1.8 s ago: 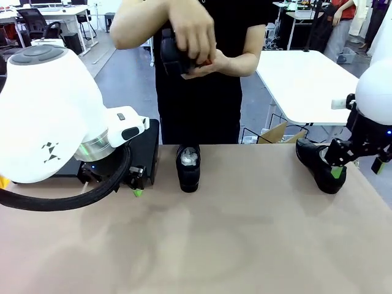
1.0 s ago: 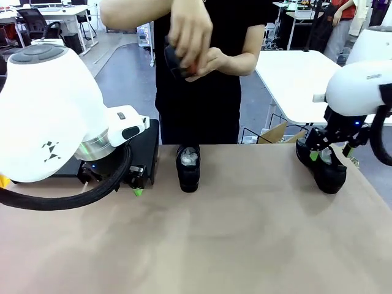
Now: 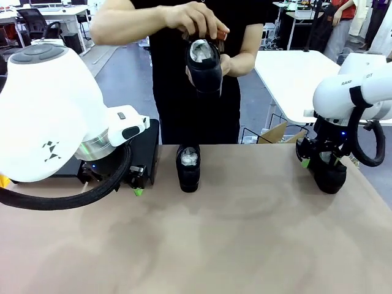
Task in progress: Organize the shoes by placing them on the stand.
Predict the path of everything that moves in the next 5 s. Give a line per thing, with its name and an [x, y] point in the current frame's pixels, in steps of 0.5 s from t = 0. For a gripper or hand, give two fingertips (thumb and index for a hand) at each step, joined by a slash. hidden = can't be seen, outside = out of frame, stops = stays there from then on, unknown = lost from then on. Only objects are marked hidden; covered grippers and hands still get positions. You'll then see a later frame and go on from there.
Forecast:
black leather shoe: [321, 166] [321, 166] [321, 166] [321, 166] [323, 175] [323, 184] [318, 196] [286, 219] [254, 225] [238, 228] [230, 232]
black leather shoe: [204, 66] [209, 60] [214, 54] [220, 51] [225, 61] [226, 67] [233, 68] [240, 61] [239, 60] [234, 86] [229, 127]
red-brown shoe brush: [208, 35] [206, 33] [203, 32] [202, 34] [205, 44] [203, 52] [181, 97] [167, 129] [169, 130] hidden hidden
hand on the left: [211, 32]/[229, 31] [204, 31]/[219, 24] [197, 30]/[209, 16] [191, 32]/[200, 15] [194, 39]/[203, 28] [193, 46]/[202, 38] [177, 91]/[179, 97] [168, 128]/[165, 137] [169, 131]/[166, 139] [163, 131]/[159, 140] [153, 130]/[149, 140]
hand on the right: [221, 60]/[211, 81] [225, 58]/[215, 78] [230, 57]/[220, 75] [235, 55]/[225, 74] [242, 57]/[233, 80] [243, 53]/[236, 83] [248, 43]/[246, 81] [256, 34]/[254, 77] [252, 34]/[252, 78] [243, 62]/[247, 98] [233, 103]/[241, 129]
robot's right gripper: [330, 166]/[305, 166] [327, 170]/[306, 169] [319, 169]/[310, 169] [316, 170]/[315, 170] [328, 166]/[326, 166] [314, 189]/[312, 189] [316, 190]/[315, 189] [282, 222]/[281, 222] [246, 237]/[245, 237] [227, 239]/[225, 239] [221, 242]/[220, 242]

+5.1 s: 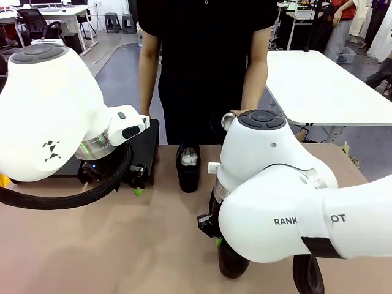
black leather shoe: [228, 135] [219, 158] [217, 162] stops
hand on the left: [151, 130]/[147, 140] [149, 130]/[146, 140] [149, 130]/[146, 140] [148, 130]/[145, 140] [151, 130]/[148, 140] [158, 131]/[155, 140] [165, 132]/[162, 140] [161, 132]/[158, 141] outside outside outside
hand on the right: [231, 111]/[240, 135] [223, 135]/[238, 153] [218, 140]/[235, 154] [219, 142]/[236, 154] [225, 143]/[240, 152] [237, 142]/[248, 151] [249, 142]/[256, 149] [251, 142]/[256, 149] [242, 142]/[247, 149] [239, 142]/[244, 148] [238, 142]/[244, 148]
robot's left gripper: [140, 192]/[120, 187] [140, 192]/[120, 187] [140, 192]/[120, 187] [140, 192]/[120, 187] [140, 192]/[120, 187] [140, 192]/[120, 187] [140, 192]/[120, 187] [140, 192]/[120, 187] [163, 194]/[141, 189] [220, 199]/[196, 196] [235, 200]/[210, 198]
robot's right gripper: [221, 243]/[220, 243] [224, 243]/[213, 243] [233, 236]/[204, 232] [240, 235]/[203, 228] [239, 235]/[202, 229] [239, 235]/[202, 229] [297, 218]/[256, 212] [373, 206]/[332, 198] [378, 206]/[337, 197] stops

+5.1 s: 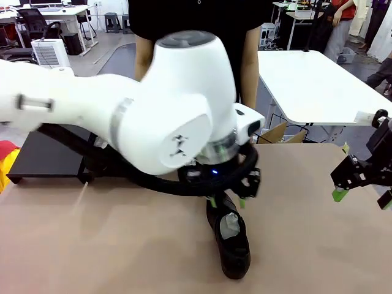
robot's left gripper: [246, 205]/[221, 203] [275, 222]/[249, 225] [273, 224]/[248, 226] [274, 231]/[250, 234] [269, 232]/[246, 235] [267, 228]/[244, 232] [265, 231]/[242, 234] [265, 232]/[242, 236] [265, 235]/[242, 239] [263, 239]/[241, 243] [253, 243]/[247, 244]

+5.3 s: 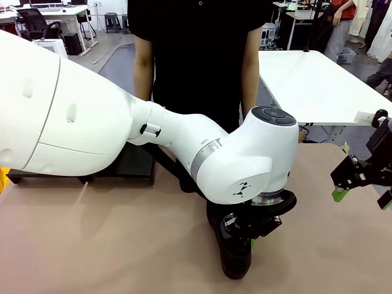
black leather shoe: [228, 234] [228, 230] [206, 216] [157, 184] [150, 183] [135, 149] [134, 141] [137, 142] [138, 142] stops
robot's left gripper: [251, 244]/[250, 244] [251, 239]/[249, 239] [225, 227]/[223, 227] [165, 194]/[164, 193] [165, 196]/[163, 196] [138, 154]/[136, 154] [144, 147]/[142, 147] [147, 153]/[146, 153] [145, 145]/[143, 144] [149, 148]/[147, 148] [149, 151]/[148, 151]

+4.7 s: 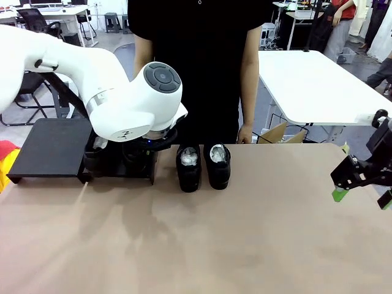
robot's left gripper: [148, 151]/[147, 150] [150, 152]/[149, 151] [153, 151]/[141, 149] [158, 144]/[131, 140] [159, 145]/[130, 140] [160, 145]/[130, 141] [156, 145]/[125, 139] [119, 151]/[84, 145] [111, 157]/[76, 154] stops
robot's right gripper: [377, 206]/[336, 197] [377, 206]/[336, 197] [377, 206]/[336, 197] [377, 206]/[336, 197] [377, 206]/[336, 197] [377, 206]/[336, 197] [377, 206]/[336, 197] [358, 200]/[318, 196] [268, 160]/[238, 165] [236, 155]/[211, 159] [231, 154]/[205, 160]

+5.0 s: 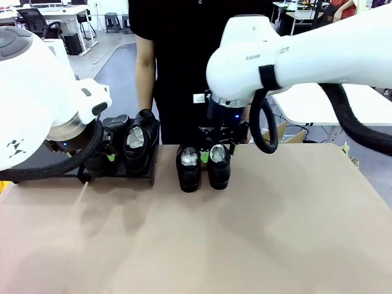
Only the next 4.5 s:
black leather shoe: [189, 166] [189, 166] [189, 166] [189, 166] [189, 166] [189, 166] [190, 165] [189, 163] [187, 162] [196, 184]
robot's right gripper: [231, 154]/[205, 160] [205, 150]/[178, 156] [192, 149]/[166, 154] [191, 155]/[165, 160] [191, 162]/[167, 166] [187, 167]/[174, 170] [182, 169]/[181, 169] [182, 169]/[181, 169] [176, 160]/[175, 160] [184, 182]/[183, 182]

